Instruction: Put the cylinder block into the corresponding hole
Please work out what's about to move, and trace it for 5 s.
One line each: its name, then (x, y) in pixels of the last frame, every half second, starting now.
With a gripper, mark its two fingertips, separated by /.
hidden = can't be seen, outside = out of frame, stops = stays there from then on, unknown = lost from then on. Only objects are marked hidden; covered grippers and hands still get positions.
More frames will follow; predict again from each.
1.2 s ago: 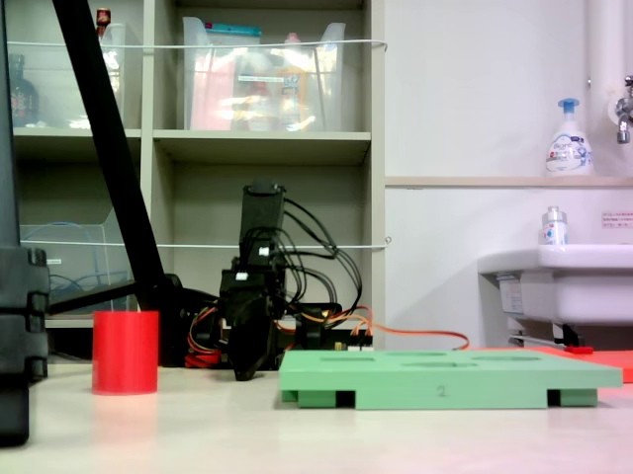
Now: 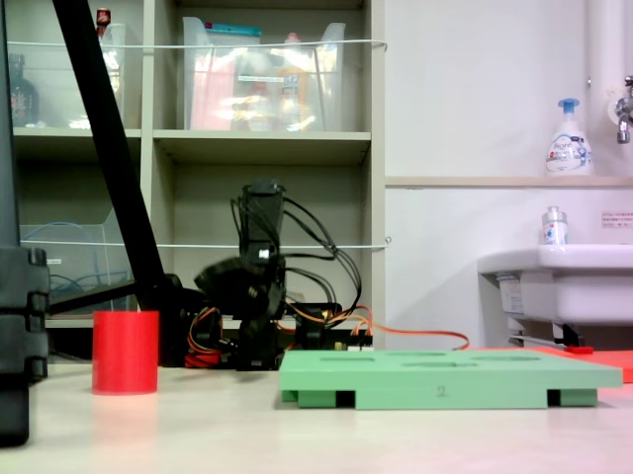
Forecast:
red cylinder block: (126, 353) (126, 353) (126, 353) (126, 353) (125, 353) (126, 353) (147, 312) (243, 247) (371, 263) (413, 305) (417, 325)
gripper: (233, 400)/(252, 350) (205, 379)/(241, 330) (186, 391)/(246, 306) (160, 425)/(214, 344) (124, 441)/(180, 357) (113, 431)/(149, 376) (120, 424)/(157, 370) (235, 307)/(284, 250) (373, 338)/(411, 285) (391, 379)/(431, 329) (393, 396)/(434, 348)

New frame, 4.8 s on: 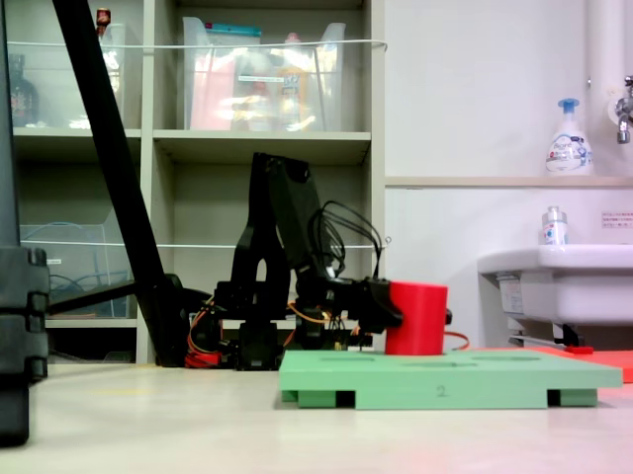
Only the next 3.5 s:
red cylinder block: (416, 320) (418, 334) (419, 342) (412, 348) stops
gripper: (391, 390)/(432, 341) (391, 402)/(433, 355) (378, 419)/(424, 373) (331, 419)/(395, 351) (321, 378)/(376, 315) (275, 338)/(288, 287) (260, 423)/(252, 394) (260, 424)/(252, 398)

